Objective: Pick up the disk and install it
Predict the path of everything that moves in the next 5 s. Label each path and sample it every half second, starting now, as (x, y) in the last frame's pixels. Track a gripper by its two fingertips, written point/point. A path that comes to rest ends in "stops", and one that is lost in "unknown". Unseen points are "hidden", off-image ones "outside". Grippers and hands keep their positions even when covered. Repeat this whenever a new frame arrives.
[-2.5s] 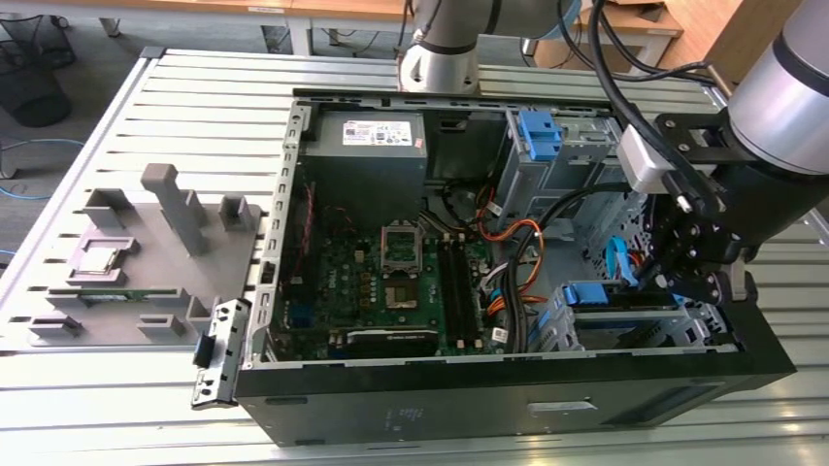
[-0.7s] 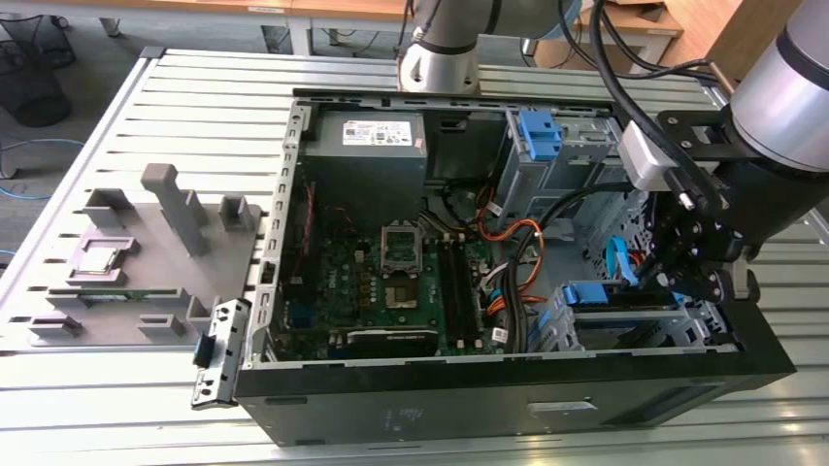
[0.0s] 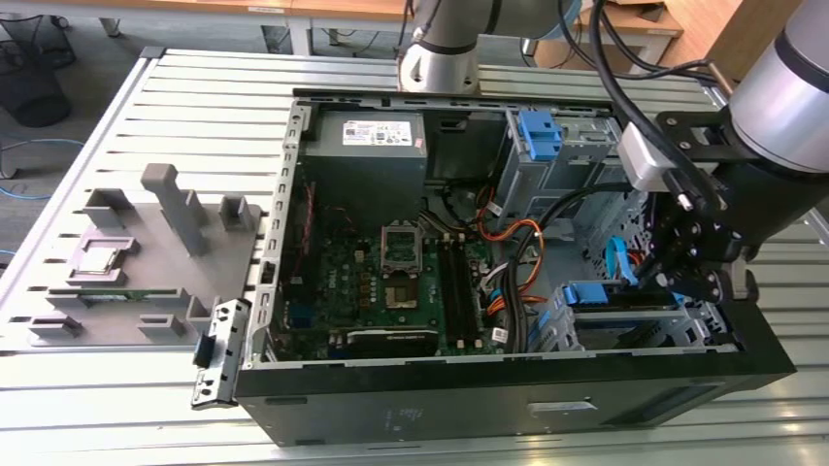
gripper: (644, 280)/(647, 287) (644, 280)/(646, 287) (643, 281)/(645, 288) (642, 282)/(645, 289) (641, 283)/(644, 290) (641, 283)/(644, 290) (640, 280)/(645, 293) (640, 276)/(647, 296) (646, 269)/(654, 289) (651, 263)/(660, 283) (652, 263)/(660, 283)

